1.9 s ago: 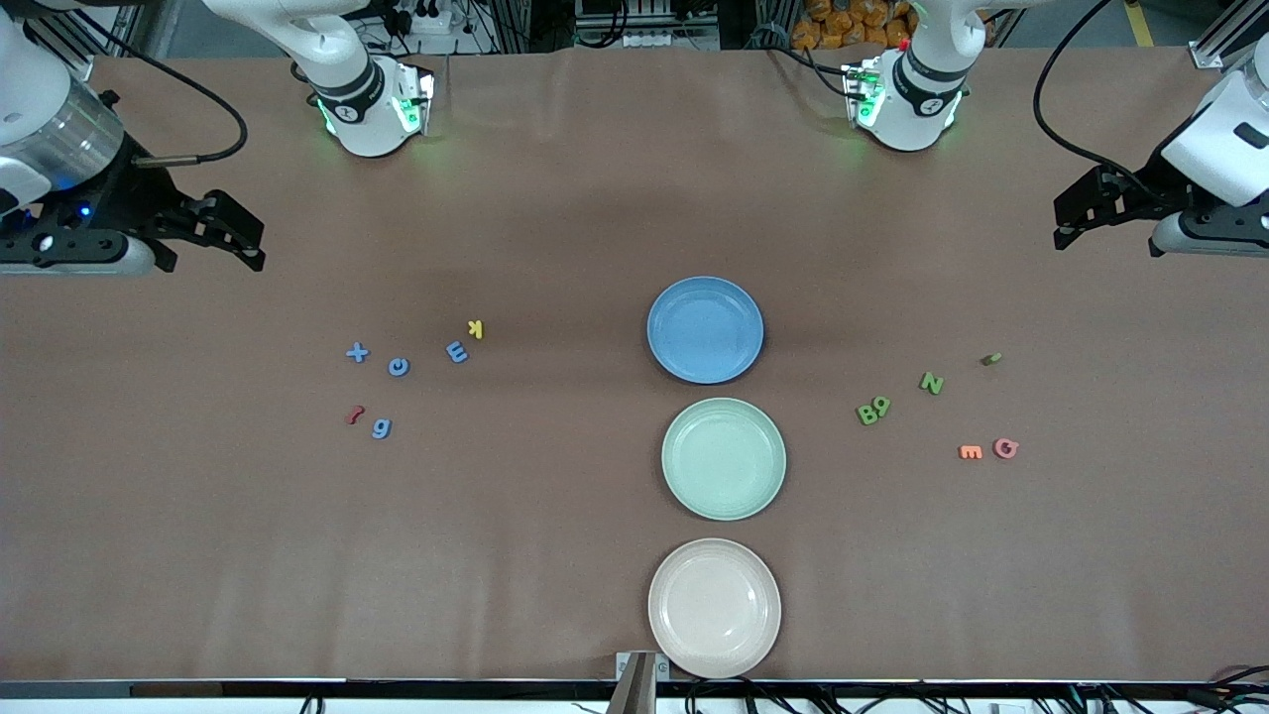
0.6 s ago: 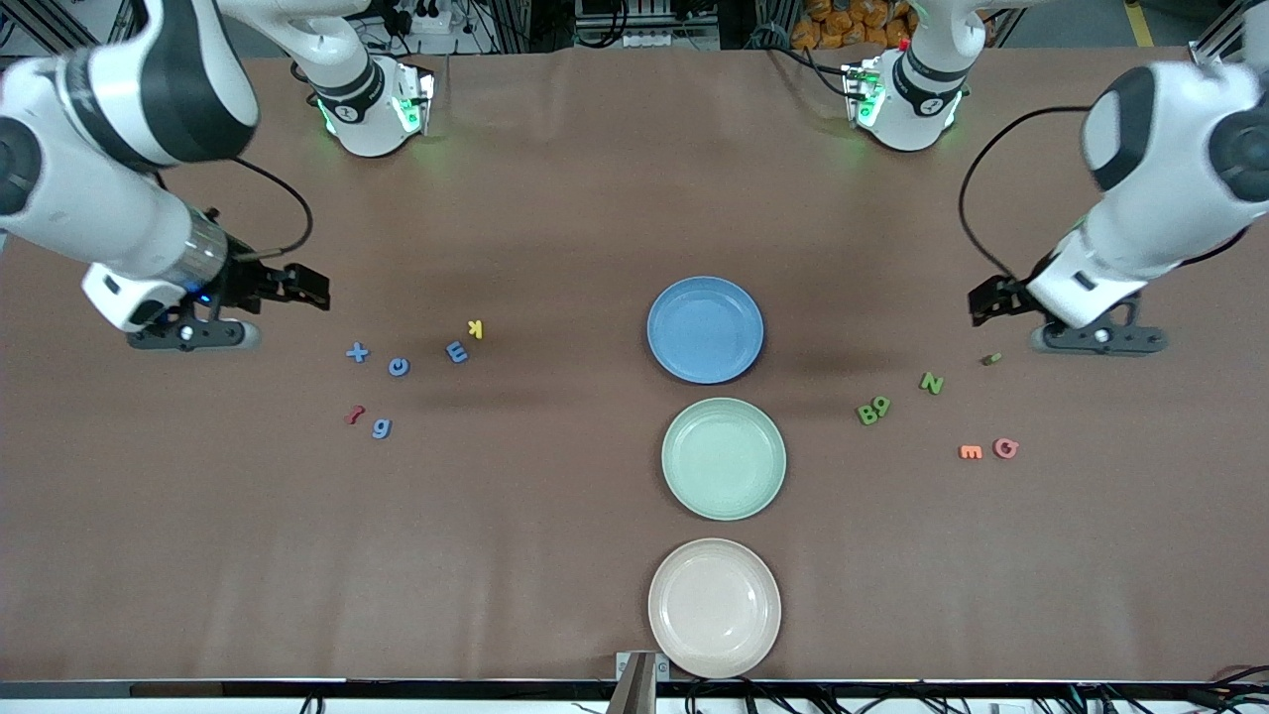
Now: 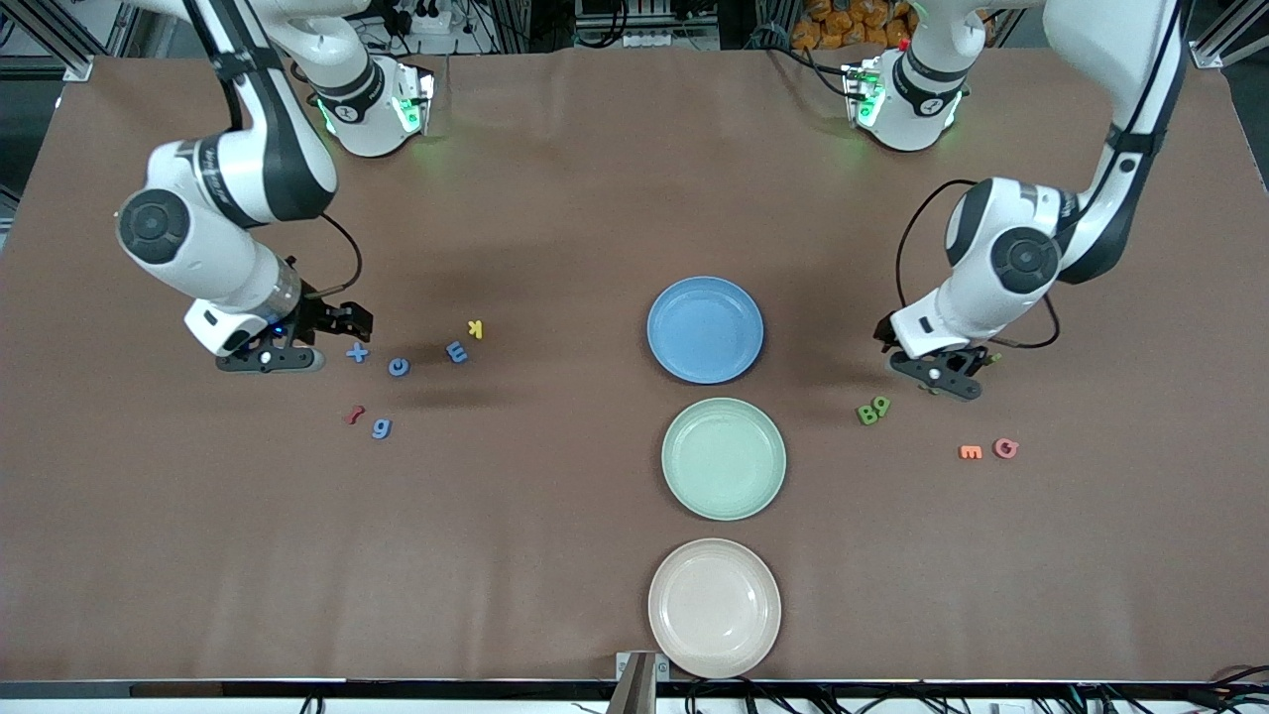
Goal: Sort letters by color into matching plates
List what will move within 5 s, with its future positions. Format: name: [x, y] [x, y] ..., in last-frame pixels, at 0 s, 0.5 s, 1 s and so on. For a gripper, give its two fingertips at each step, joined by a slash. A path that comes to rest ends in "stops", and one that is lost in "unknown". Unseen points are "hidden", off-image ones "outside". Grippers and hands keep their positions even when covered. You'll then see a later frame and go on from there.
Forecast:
blue letter G: [399, 367] [399, 367] [399, 367] [399, 367] [394, 373] [433, 374] [515, 361] [602, 339] [670, 322] stops
green letter B: [866, 415] [867, 414] [868, 414] [870, 413] hidden hidden hidden hidden [845, 403] stops
robot's left gripper: [886, 350]/[939, 371] [881, 371]/[925, 402] [838, 422]/[879, 456] [874, 433]/[915, 469] [891, 427]/[930, 463] [846, 418]/[887, 451] [862, 408]/[902, 443] [874, 395]/[914, 432] [873, 387]/[908, 426] stops
robot's right gripper: [315, 339]/[366, 336] [349, 360]/[392, 357] [369, 368]/[407, 366] [382, 365]/[415, 363] [386, 367]/[404, 366] [396, 378]/[415, 380] [521, 343]/[540, 347] [623, 312]/[641, 318] [671, 312]/[687, 319] [669, 308]/[701, 321] [618, 342]/[654, 359]

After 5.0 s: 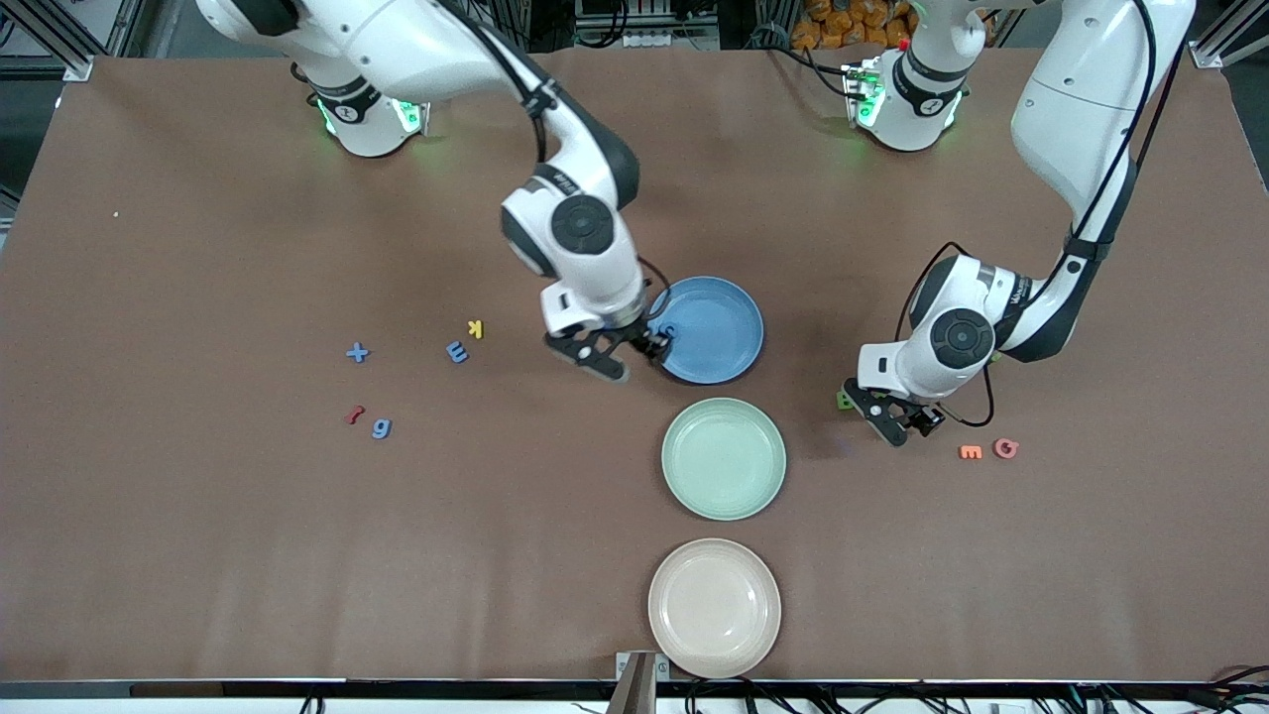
robot's left gripper: [874, 384]/[909, 423] [873, 384]/[909, 423] [868, 386]/[904, 425] [869, 392]/[898, 420] [869, 398]/[884, 411] [843, 416]/[850, 421] [798, 426]/[805, 430] [739, 439]/[750, 443] [773, 440]/[821, 446] [804, 423]/[857, 415] [831, 421]/[881, 411]
robot's right gripper: [618, 342]/[654, 359] [500, 362]/[539, 369] [432, 346]/[469, 341] [425, 351]/[459, 338] [437, 360]/[467, 346] [445, 360]/[466, 350] [454, 360]/[467, 354] [519, 348]/[533, 344] [598, 329]/[613, 328] [659, 329]/[674, 330] [673, 330]/[687, 330]

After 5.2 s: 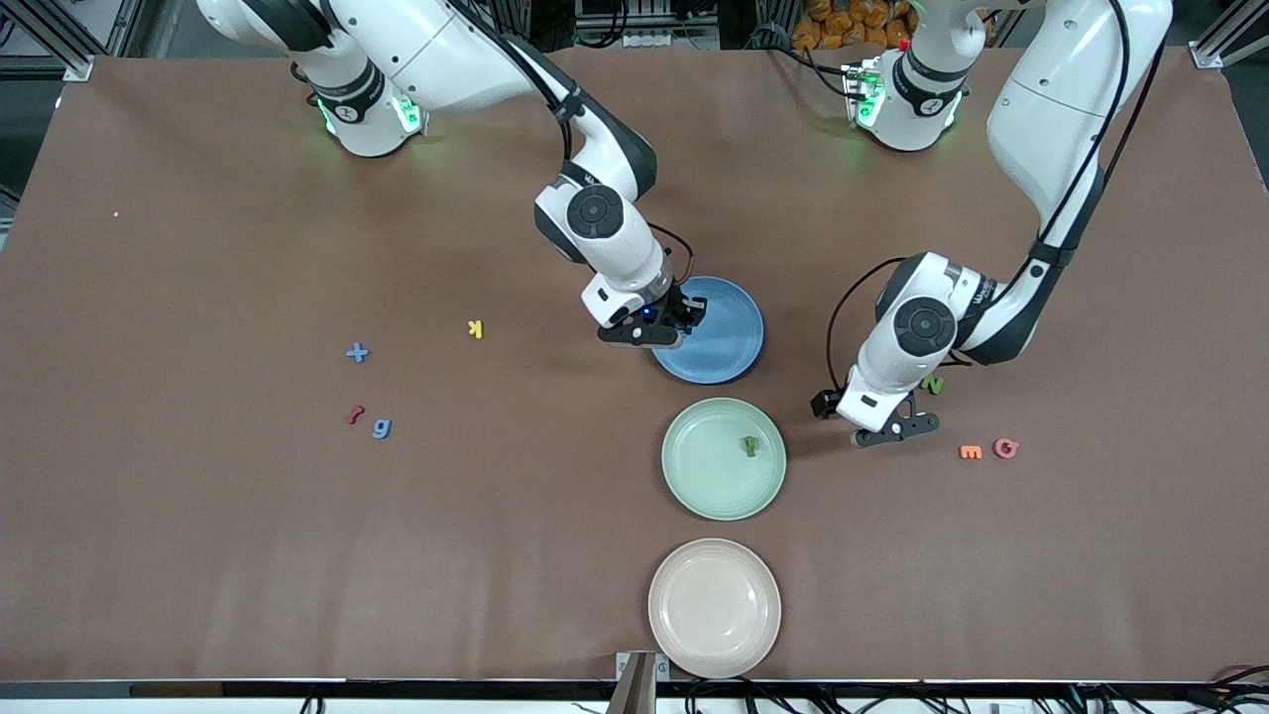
robot's left gripper: [826, 415]/[874, 403] [820, 404]/[867, 394] [838, 408]/[856, 404] [804, 445]/[819, 440] [718, 440]/[733, 434] [740, 457]/[784, 441] [837, 452]/[885, 433] [928, 431]/[963, 398] [942, 411]/[960, 367] stops
robot's right gripper: [675, 328]/[689, 329] [684, 320]/[708, 322] [608, 342]/[658, 355] [424, 373]/[479, 387] [332, 408]/[383, 418] [342, 431]/[385, 439] [348, 435]/[387, 441] [358, 433]/[391, 438] [367, 433]/[386, 435] [372, 433]/[386, 435] [397, 435]/[411, 437]

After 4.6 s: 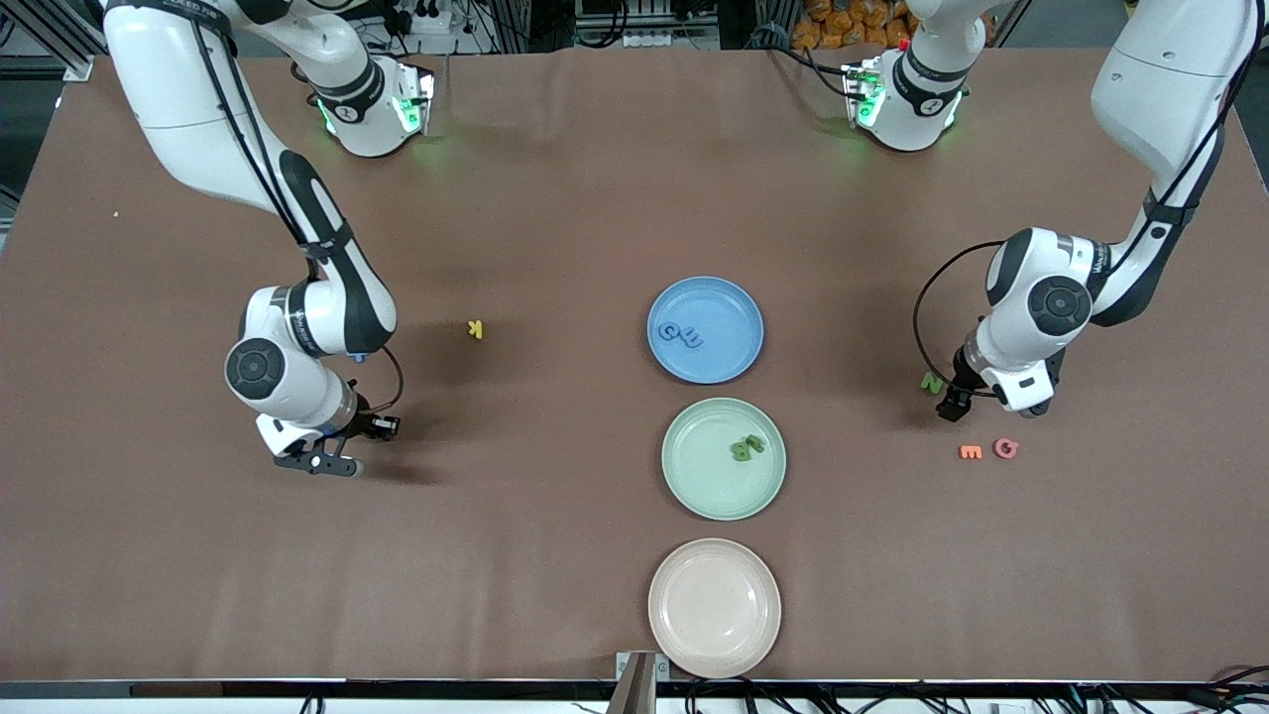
green letter N: [932, 383] hidden hidden hidden hidden hidden hidden hidden [708, 436] stops
robot's left gripper: [943, 410]/[958, 366] [933, 413]/[948, 369] [920, 412]/[936, 370] [921, 407]/[927, 388] [899, 413]/[905, 397] [821, 418]/[829, 403] [715, 416]/[724, 401] [740, 450]/[755, 411] [820, 440]/[850, 399] [868, 414]/[908, 382] [932, 393]/[975, 366]
robot's right gripper: [373, 433]/[388, 435] [401, 437]/[415, 440] [455, 430]/[468, 435] [521, 409]/[534, 415] [571, 387]/[584, 392] [621, 361]/[634, 366] [691, 319]/[703, 324] [709, 293]/[730, 301] [650, 321]/[685, 336] [487, 348]/[526, 356] [386, 343]/[425, 343]

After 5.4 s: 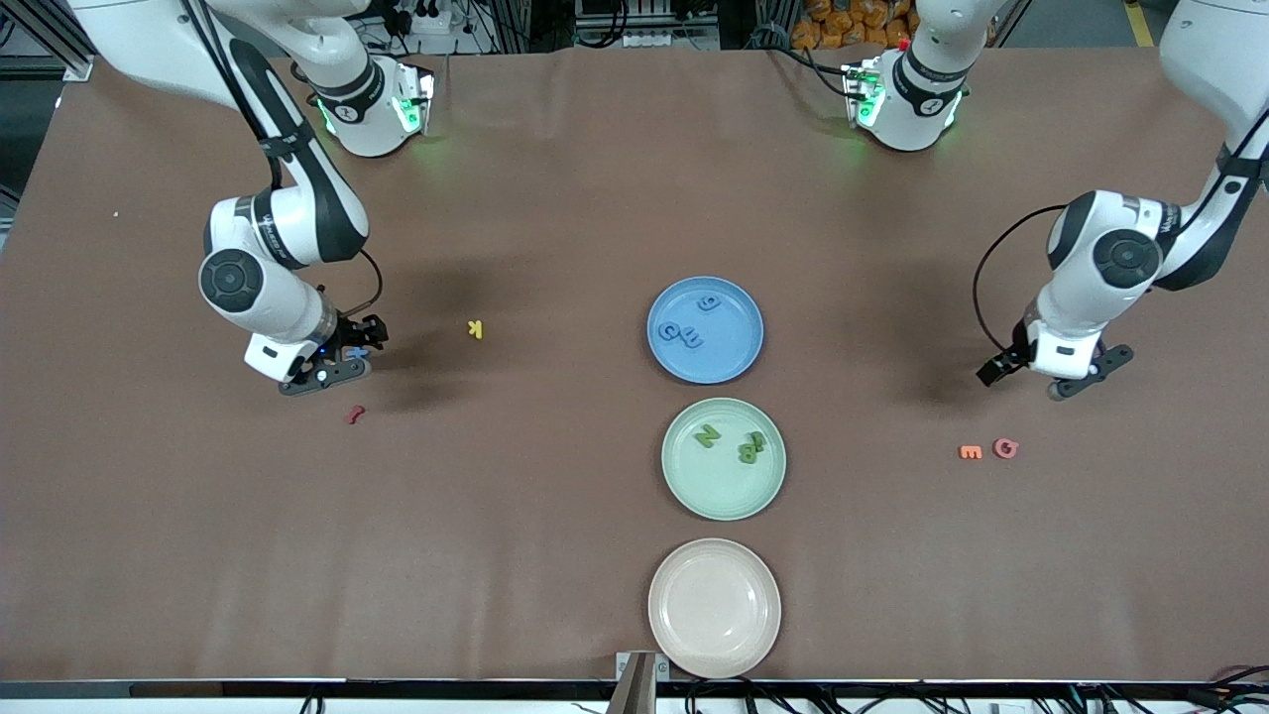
blue letter x: [357, 353] hidden hidden hidden hidden hidden hidden hidden hidden [680, 313] [680, 313]
robot's left gripper: [988, 383]/[1029, 357] [991, 378]/[1029, 351] [977, 378]/[1013, 351] [981, 377]/[1003, 360] [987, 375]/[998, 367] [973, 392]/[985, 383] [895, 418]/[905, 408] [768, 435]/[778, 424] [752, 450]/[775, 423] [882, 465]/[921, 429] [923, 436]/[958, 397]
robot's right gripper: [338, 356]/[378, 345] [329, 369]/[364, 348] [350, 376]/[379, 352] [350, 375]/[378, 352] [343, 368]/[370, 344] [345, 361]/[358, 350] [391, 342]/[406, 332] [533, 306]/[550, 302] [657, 298]/[674, 299] [672, 305]/[694, 307] [604, 301]/[658, 315]

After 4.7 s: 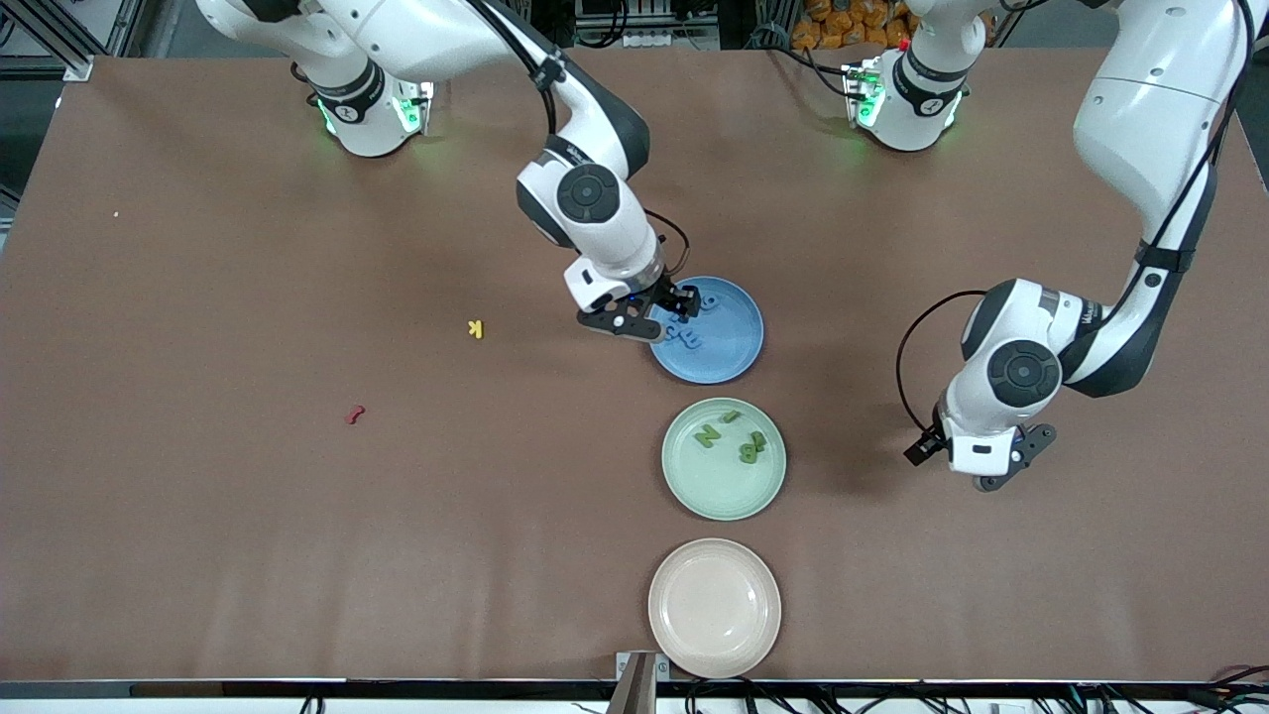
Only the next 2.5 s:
robot's left gripper: [918, 454]/[958, 419] [917, 411]/[948, 367] [912, 376]/[946, 334] [953, 374]/[1008, 347] [970, 339]/[1035, 321] [1008, 310]/[1083, 297]
robot's right gripper: [648, 309]/[687, 316] [548, 289]/[605, 309] [383, 282]/[448, 301] [185, 275]/[257, 289] [73, 268]/[154, 273] [31, 267]/[117, 264]

